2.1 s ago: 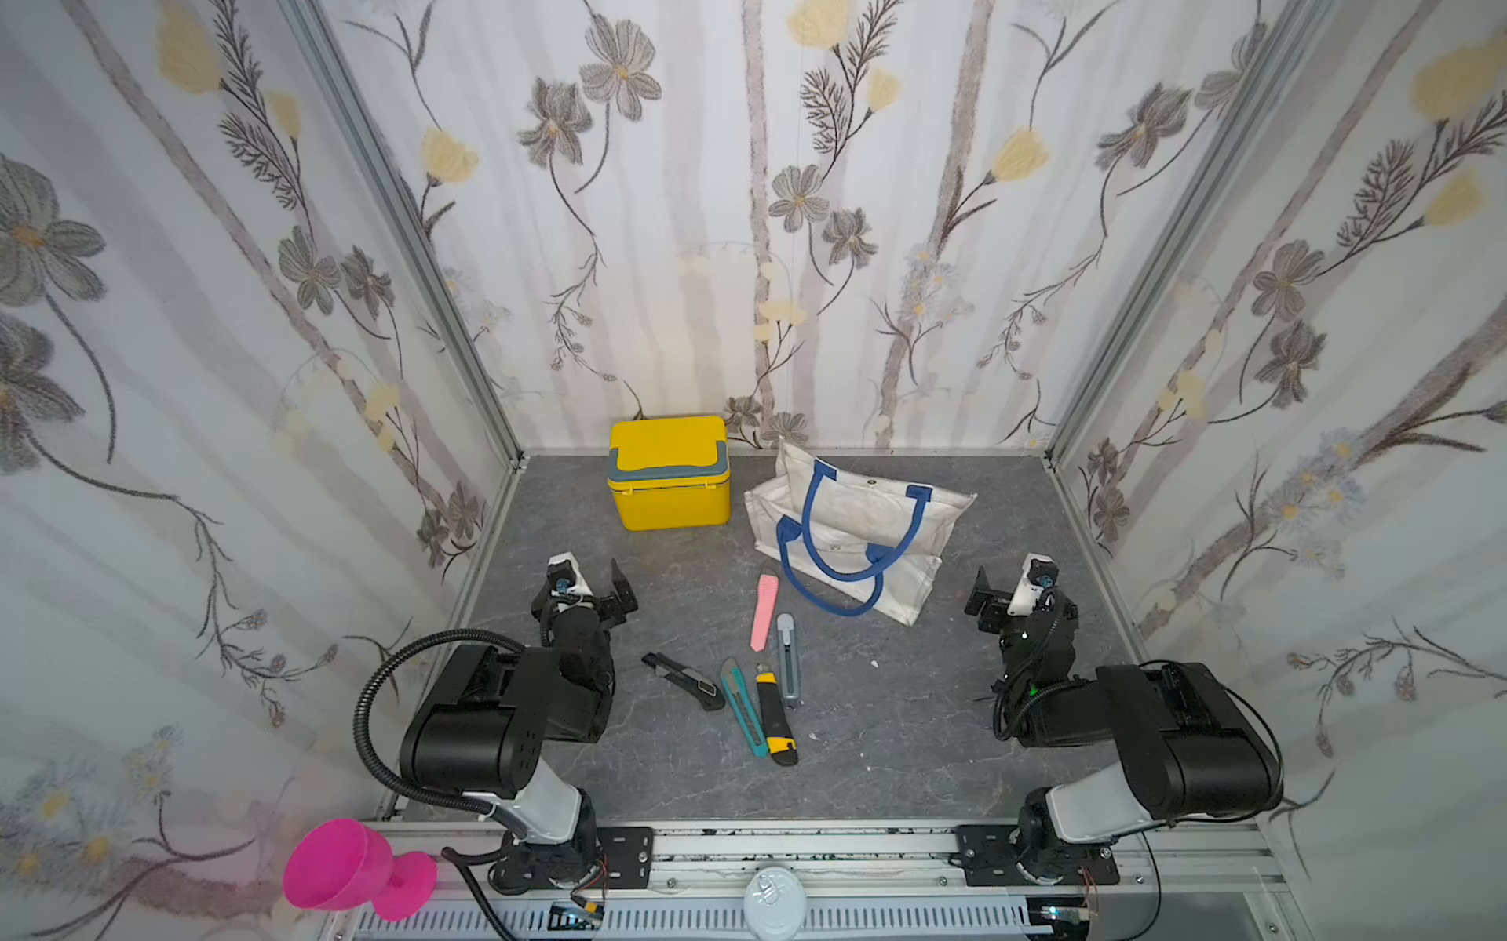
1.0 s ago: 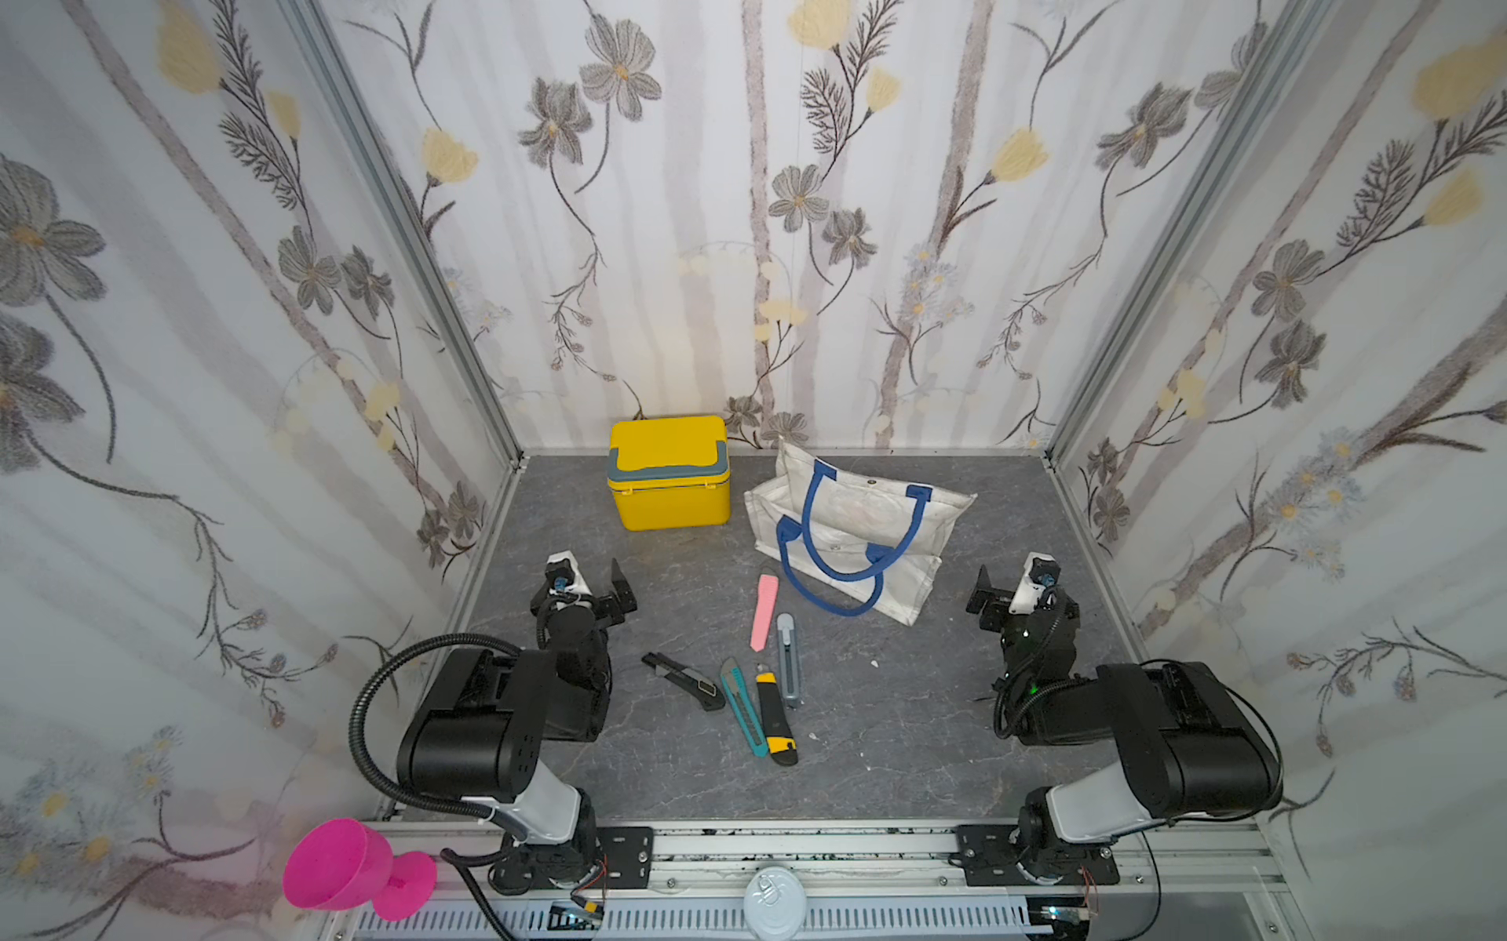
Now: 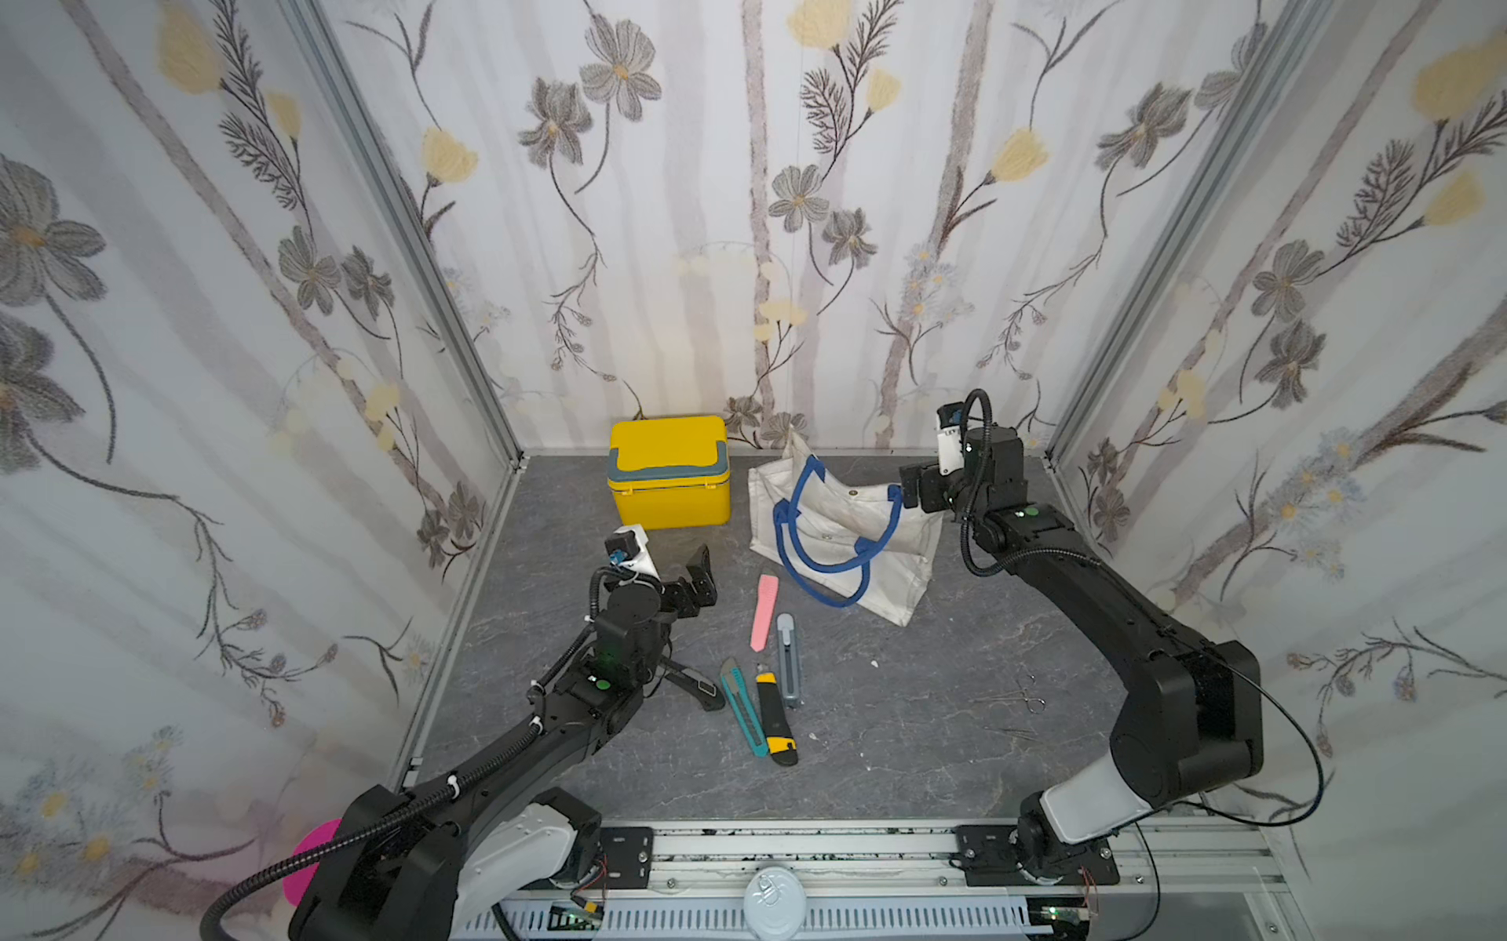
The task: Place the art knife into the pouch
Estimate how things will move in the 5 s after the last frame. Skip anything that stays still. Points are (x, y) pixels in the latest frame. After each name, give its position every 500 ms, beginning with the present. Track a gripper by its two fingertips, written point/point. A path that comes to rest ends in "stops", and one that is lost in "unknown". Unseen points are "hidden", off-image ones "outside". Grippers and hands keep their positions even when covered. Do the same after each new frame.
white tote pouch with blue handles: (843, 534) (824, 569) (830, 570) (836, 572) (842, 570) (844, 569) stops
left gripper: (645, 543)/(704, 543) (659, 541)/(716, 541) (708, 522)/(750, 523) (756, 503)/(784, 506) (787, 496)/(795, 499) (790, 495)/(797, 497) (787, 494)/(794, 496) (787, 494)/(794, 496) (779, 495)/(791, 497) (761, 496)/(784, 499) (732, 513)/(775, 514)
right gripper: (900, 478)/(928, 470) (841, 527)/(852, 513) (838, 525)/(859, 510) (836, 522)/(867, 508) (825, 526)/(857, 508) (814, 532)/(845, 511) (807, 537)/(837, 514) (801, 539)/(831, 515) (814, 528)/(829, 514) (829, 518)/(836, 510) (855, 506)/(862, 499)

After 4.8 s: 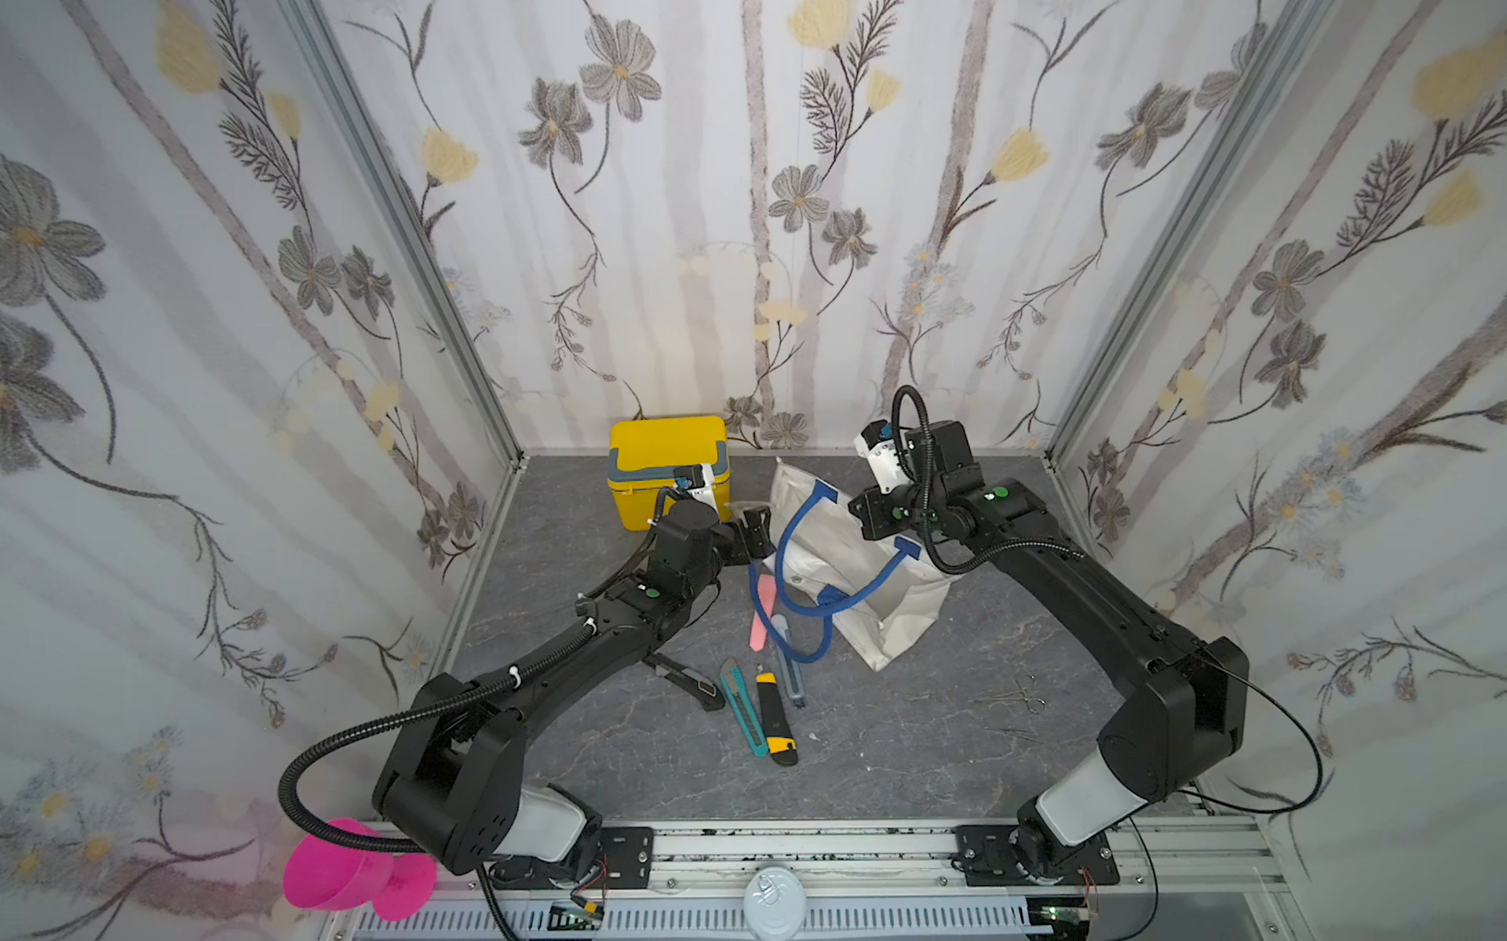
white tote pouch with blue handles: (852, 565) (857, 562) (862, 562) (871, 560) (876, 556) (865, 502) (877, 514) (881, 515) (871, 520) (862, 525) (846, 536)
left gripper: (725, 508)/(768, 510) (739, 518)/(784, 518) (753, 513)/(795, 515) (775, 504)/(813, 515) (792, 492)/(817, 502) (818, 443)/(826, 448) (833, 444)/(840, 449) (840, 445)/(847, 449) (832, 451)/(839, 456) (823, 458)/(831, 463) (810, 478)/(817, 483)
right gripper: (848, 508)/(855, 501) (864, 503)/(871, 496) (869, 503)/(876, 496) (873, 506)/(880, 499) (882, 504)/(889, 497) (890, 484)/(921, 479) (853, 509)/(892, 500) (828, 532)/(861, 519) (859, 520)/(886, 510) (895, 506)/(914, 499) (934, 487)/(954, 483)

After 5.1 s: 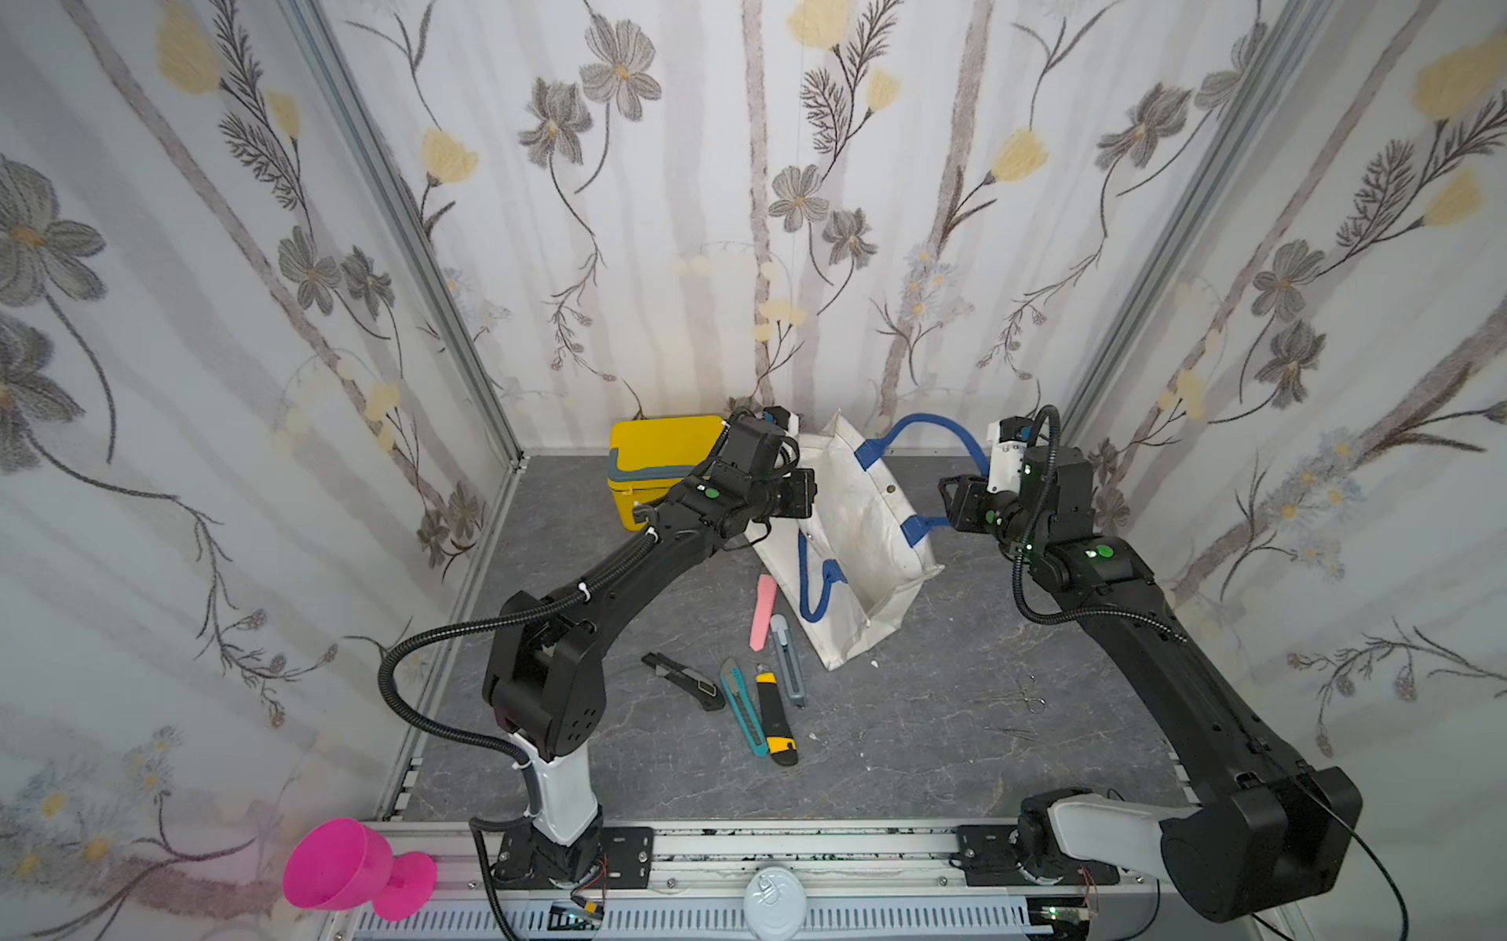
white tote pouch with blue handles: (843, 539) (835, 523) (821, 505) (815, 499) (812, 498) (812, 501) (806, 497) stops
left gripper: (808, 482)/(815, 487) (797, 469)/(804, 474) (777, 449)/(784, 453) (770, 440)/(777, 445) stops
right gripper: (939, 485)/(961, 480) (936, 463)/(970, 456) (953, 468)/(991, 463) (874, 567)/(917, 557) (826, 616)/(868, 603) (793, 641)/(831, 625) (775, 655)/(808, 642) (770, 654)/(799, 645) (773, 651)/(795, 643) (781, 651)/(801, 644) (792, 656)/(815, 648)

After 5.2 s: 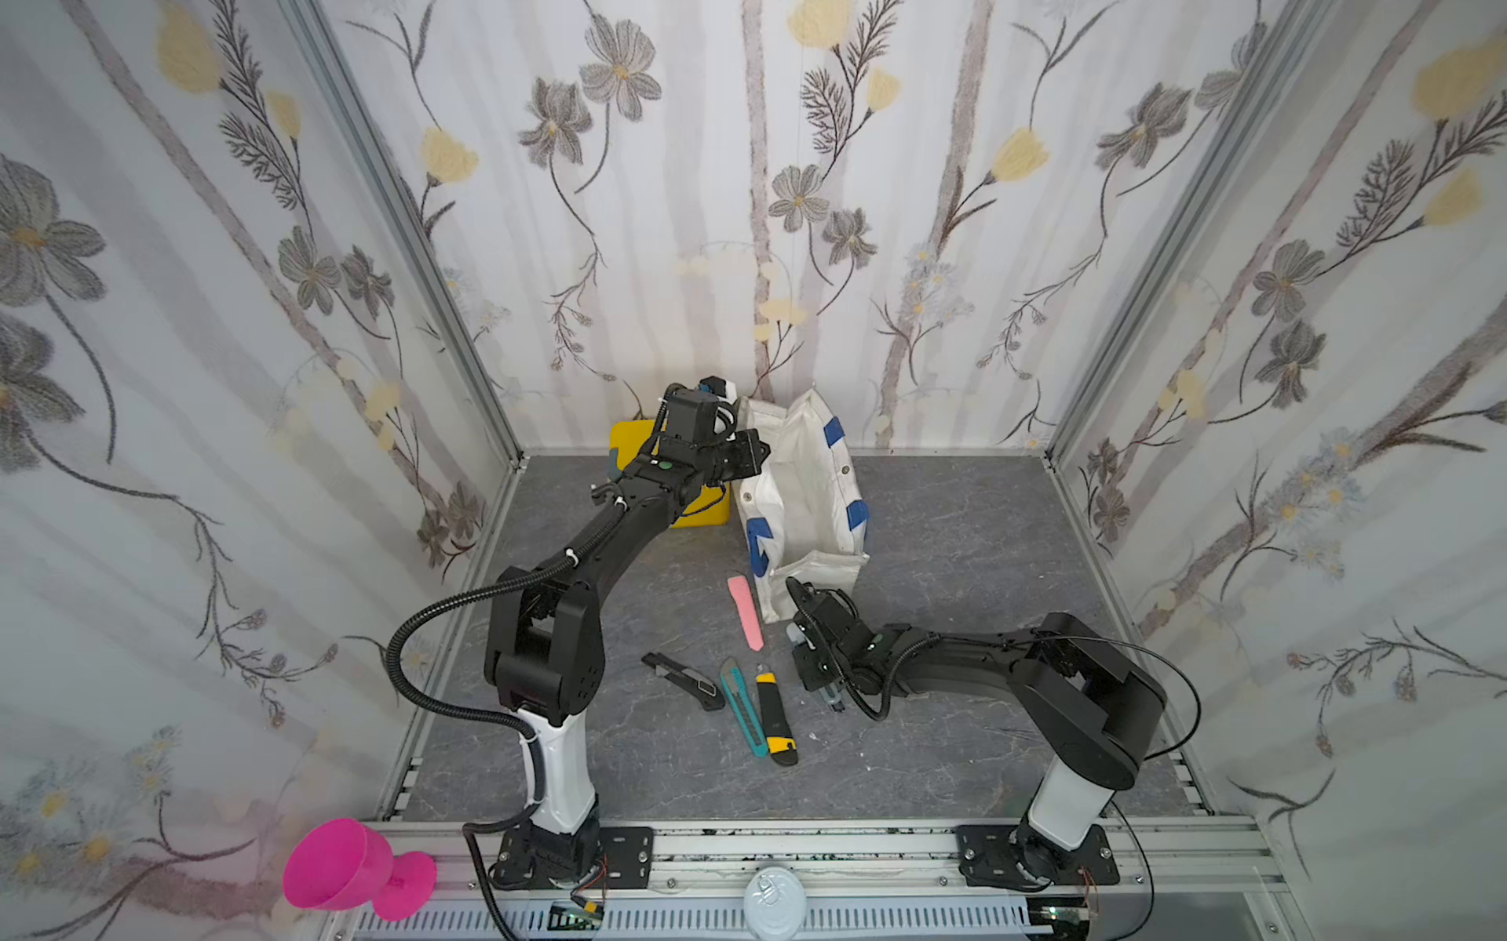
white tote pouch with blue handles: (801, 503) (805, 506) (803, 505) (798, 504) (799, 506) (801, 509) (806, 524) stops
grey-blue art knife: (817, 668) (817, 668) (817, 668) (819, 669) (827, 666) (837, 644) (832, 578) (824, 508) (826, 492) (831, 534) hidden
left gripper: (763, 442)/(770, 447) (765, 445)/(772, 449) (763, 441)/(770, 446) (761, 441)/(768, 446) (761, 443)/(768, 448) (762, 447)/(769, 452) (771, 461)/(778, 466) stops
right gripper: (796, 659)/(819, 649) (794, 654)/(824, 642) (789, 654)/(820, 644) (791, 651)/(816, 642) (805, 643)/(822, 636) (819, 617)/(835, 611) (816, 549)/(833, 545) (810, 478)/(826, 476) (810, 465)/(827, 462) (810, 508)/(832, 504) (799, 510)/(839, 504)

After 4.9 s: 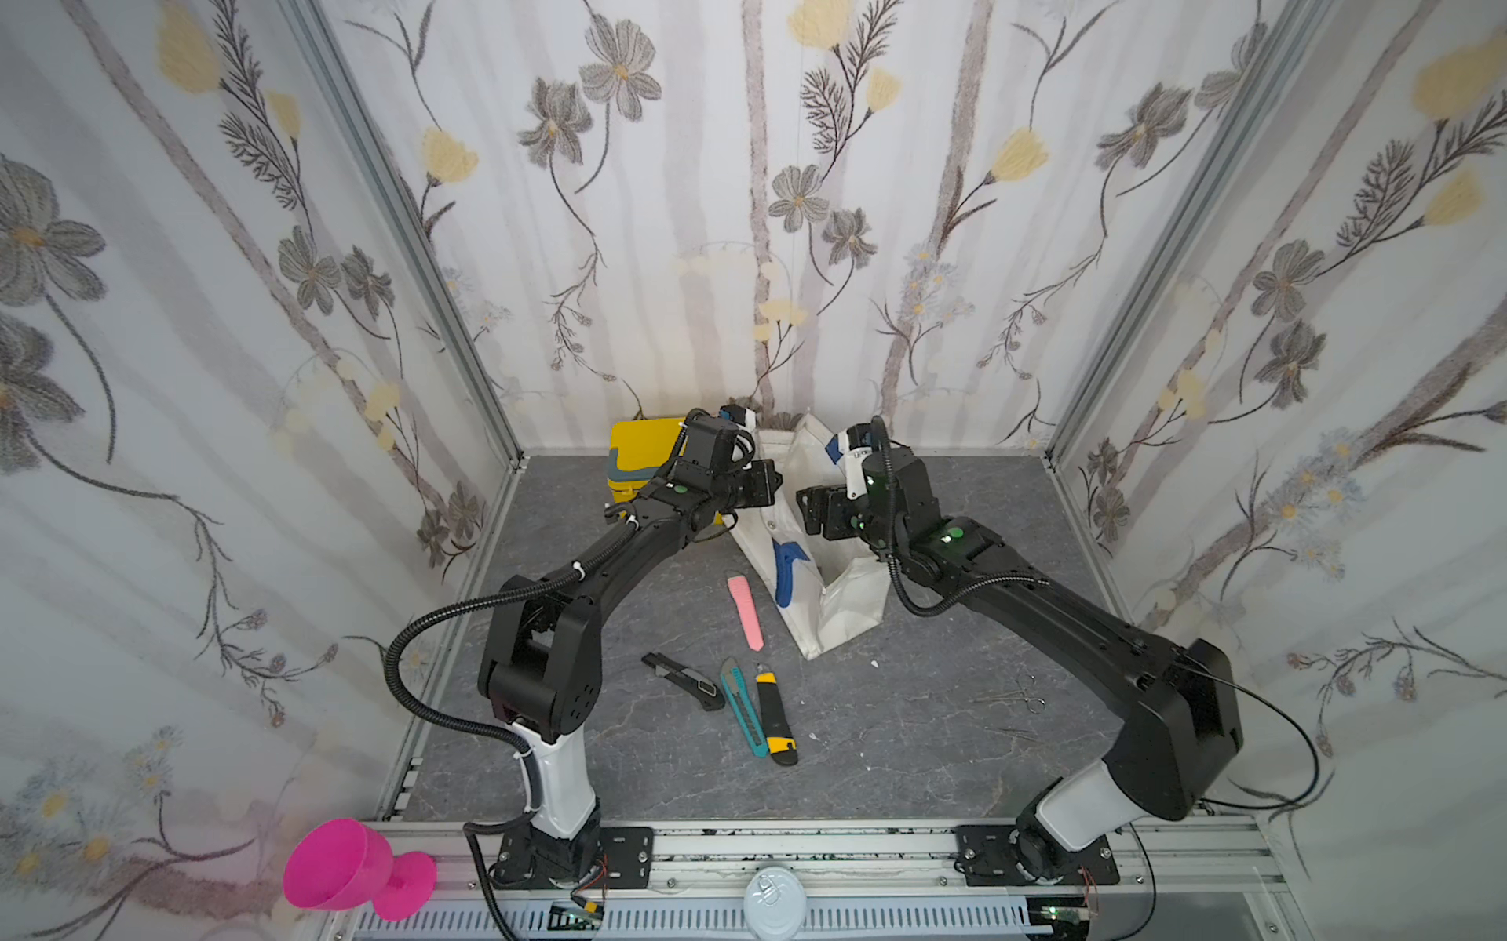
yellow and black art knife: (775, 715) (775, 715) (775, 715) (775, 715) (775, 715) (770, 713) (768, 708) (773, 704) (792, 703) (808, 689) (822, 639)
right gripper: (796, 494)/(836, 489) (813, 612)/(855, 600) (783, 712)/(823, 695) (763, 732)/(800, 713) (758, 736)/(794, 720) (756, 732)/(787, 720) (758, 727)/(784, 718) (766, 723)/(790, 716) (785, 722)/(809, 715) (801, 711)/(825, 704) (813, 663)/(837, 659)

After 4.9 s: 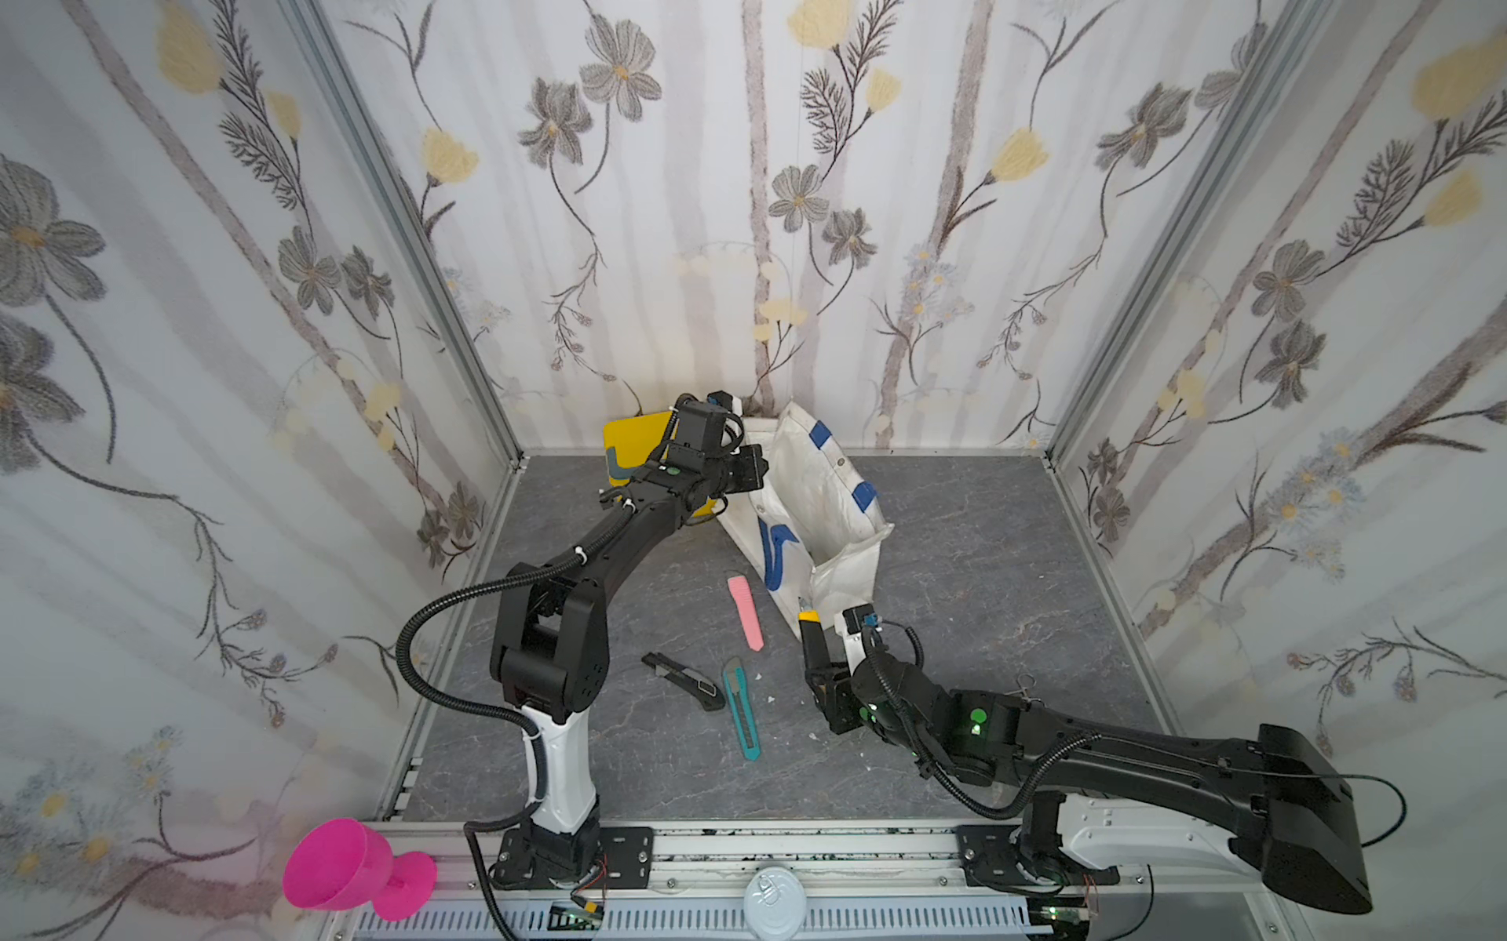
yellow and black art knife: (819, 661) (833, 553) (821, 484) (804, 511) (809, 532) stops
right gripper: (810, 685)/(834, 680) (821, 578)/(847, 576) (809, 503)/(835, 500) (794, 526)/(820, 520) (786, 523)/(823, 514) (779, 555)/(823, 546) (757, 621)/(802, 612) (729, 639)/(772, 627) (729, 620)/(766, 606) (730, 607)/(762, 595) (732, 596)/(755, 588)

